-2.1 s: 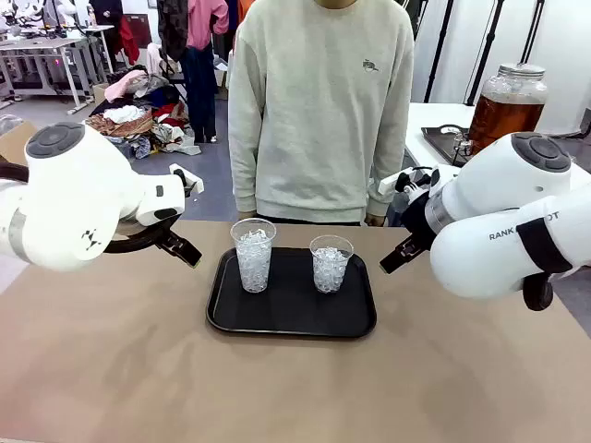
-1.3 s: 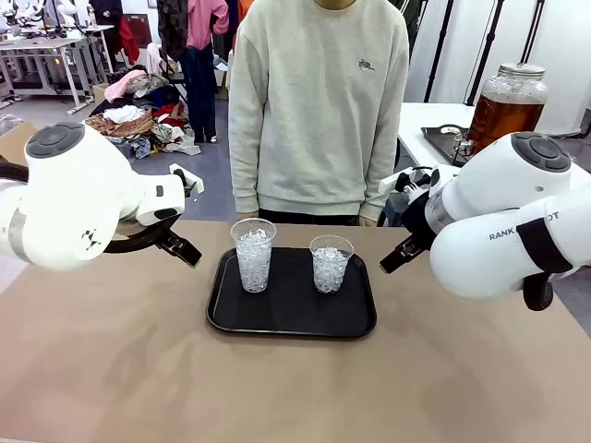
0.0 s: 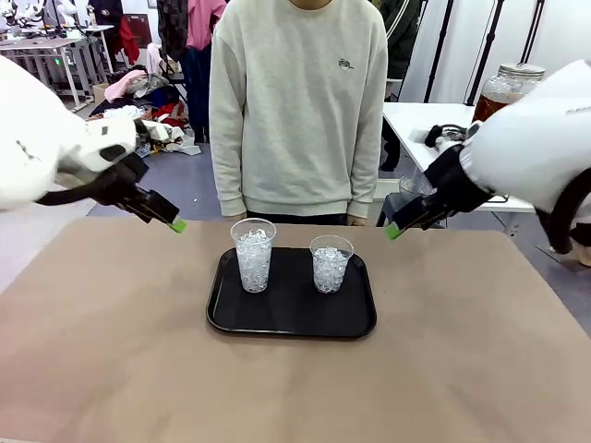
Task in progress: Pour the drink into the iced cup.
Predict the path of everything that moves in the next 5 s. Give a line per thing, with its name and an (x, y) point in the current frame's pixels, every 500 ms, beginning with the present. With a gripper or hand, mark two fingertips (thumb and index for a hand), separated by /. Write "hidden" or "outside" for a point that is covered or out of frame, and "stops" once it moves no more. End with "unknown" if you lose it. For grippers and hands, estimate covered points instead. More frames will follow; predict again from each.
hand on the left: (244, 228)/(237, 235) (248, 227)/(241, 234) (251, 228)/(245, 235) (255, 227)/(248, 235) (258, 227)/(251, 234) (261, 226)/(254, 234) (260, 228)/(254, 235) (254, 228)/(247, 235) (223, 207)/(216, 212) (205, 174)/(201, 183) (238, 168)/(247, 190)
hand on the right: (349, 226)/(353, 234) (354, 226)/(358, 234) (357, 226)/(361, 234) (360, 226)/(363, 233) (361, 226)/(365, 233) (363, 225)/(366, 233) (363, 227)/(367, 234) (363, 228)/(367, 236) (363, 229)/(367, 236) (364, 229)/(368, 236) (367, 228)/(371, 235)
robot's left gripper: (180, 228)/(152, 218) (167, 211)/(147, 212) (167, 209)/(150, 214) (167, 207)/(149, 217) (168, 192)/(156, 216) (166, 188)/(159, 216) (166, 188)/(165, 219) stops
robot's right gripper: (421, 227)/(390, 233) (425, 214)/(401, 201) (426, 216)/(404, 201) (427, 219)/(405, 200) (421, 221)/(404, 190) (423, 221)/(413, 182) stops

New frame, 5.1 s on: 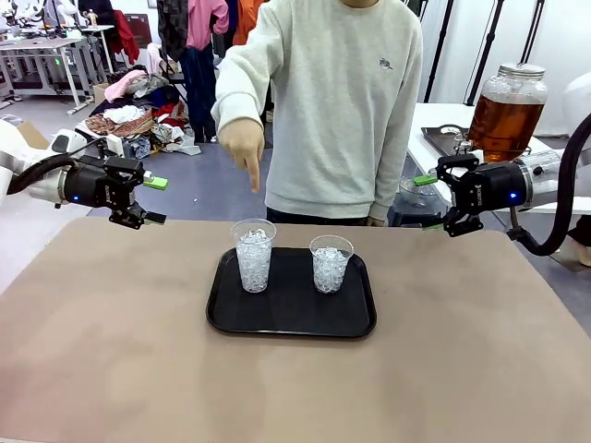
hand on the left: (245, 167)/(256, 191) (248, 176)/(258, 202) (244, 179)/(256, 205) (242, 176)/(254, 202) (238, 171)/(250, 198) (240, 172)/(252, 199) (239, 173)/(251, 199) (239, 173)/(251, 200) (241, 176)/(253, 202) stops
robot's left gripper: (166, 188)/(165, 219) (166, 188)/(165, 219) (166, 188)/(165, 219) (166, 188)/(165, 219) (172, 197)/(170, 209) (176, 211)/(177, 214) (176, 211)/(176, 213) (192, 224)/(193, 210) (206, 251)/(211, 230) stops

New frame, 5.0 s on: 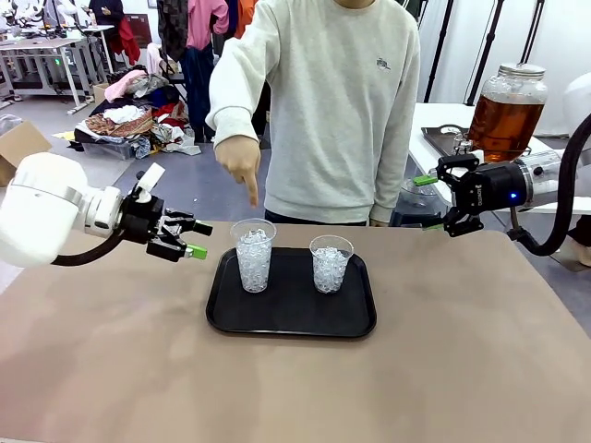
hand on the left: (242, 180)/(254, 206) (240, 173)/(255, 197) (236, 154)/(247, 171) (256, 183)/(251, 190) (263, 219)/(258, 227) stops
robot's left gripper: (205, 254)/(212, 232) (211, 259)/(218, 234) (219, 261)/(227, 236) (224, 263)/(232, 238) (231, 262)/(238, 238) (237, 263)/(243, 239) (239, 267)/(246, 242) (244, 269)/(252, 244) (254, 270)/(261, 246) (259, 267)/(265, 244) (267, 271)/(273, 249)

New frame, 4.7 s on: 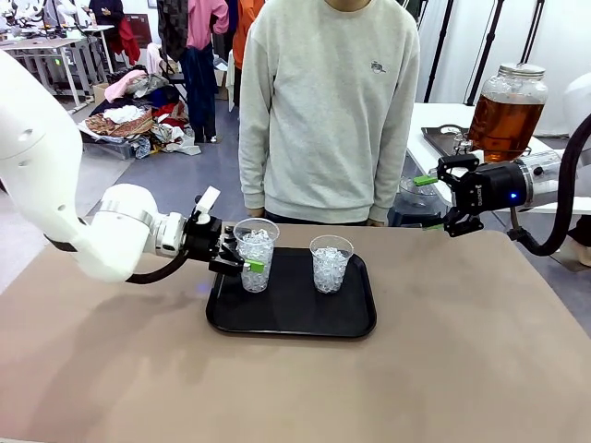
tall clear plastic cup with ice: (256, 256) (260, 255) (259, 246) (255, 216) (252, 186) (250, 176) stops
hand on the left: (261, 220)/(256, 227) (262, 220)/(257, 227) (263, 220)/(258, 227) (257, 183)/(250, 188) (251, 147)/(242, 149) (256, 126)/(238, 126) (272, 139)/(228, 139) (283, 151)/(221, 152) (278, 154)/(229, 156) stops
robot's left gripper: (262, 268)/(268, 245) (270, 268)/(274, 251) (271, 259)/(273, 243) (261, 213)/(262, 200) (265, 182)/(265, 171) stops

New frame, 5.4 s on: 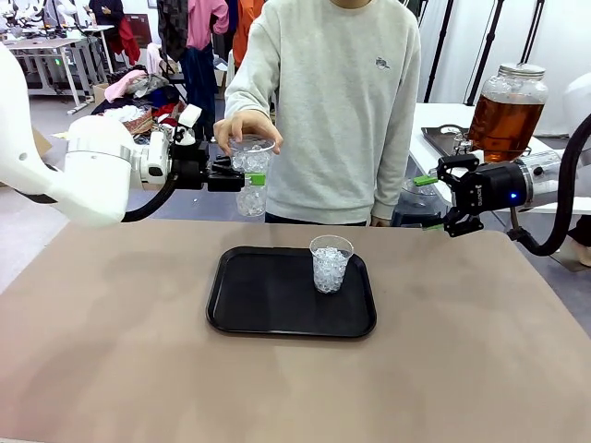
tall clear plastic cup with ice: (251, 175) (252, 177) (253, 178) (259, 174) (261, 172) (279, 165) (346, 152) (393, 152) (419, 164) (432, 166) (436, 167)
hand on the left: (278, 152)/(229, 155) (278, 153)/(230, 156) (279, 154)/(232, 156) (285, 150)/(238, 152) (286, 149)/(240, 151) (303, 140)/(264, 147) (367, 125)/(355, 138) (414, 124)/(411, 138) (445, 133)/(450, 138) (458, 133)/(463, 136) (462, 133)/(468, 133)
hand on the right: (372, 228)/(377, 235) (372, 228)/(376, 235) (371, 228)/(376, 235) (371, 227)/(376, 235) (370, 226)/(374, 232) (369, 218)/(375, 222) (375, 161)/(373, 175) (397, 139)/(405, 154) (413, 148)/(423, 161) (426, 150)/(434, 162) (431, 151)/(439, 162)
robot's left gripper: (266, 181)/(266, 170) (264, 183)/(264, 169) (245, 201)/(249, 183) (208, 224)/(216, 202) (186, 230)/(194, 207) stops

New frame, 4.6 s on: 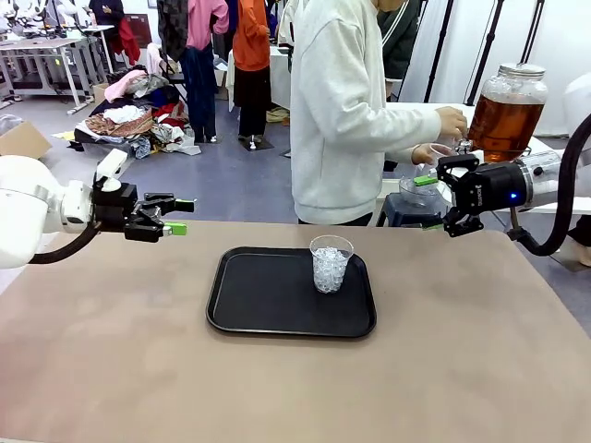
tall clear plastic cup with ice: (434, 166) (436, 168) (438, 169) (438, 169) (438, 169) (438, 169) (438, 169) (438, 169) (436, 168) (429, 161) (422, 155)
hand on the left: (460, 133)/(464, 136) (463, 133)/(469, 133) (465, 134)/(473, 131) (467, 135)/(475, 131) (468, 135)/(477, 127) (469, 135)/(479, 126) (469, 135)/(480, 126) (469, 135)/(480, 126) (468, 135)/(478, 126) (460, 136)/(469, 128) (453, 137)/(461, 131)

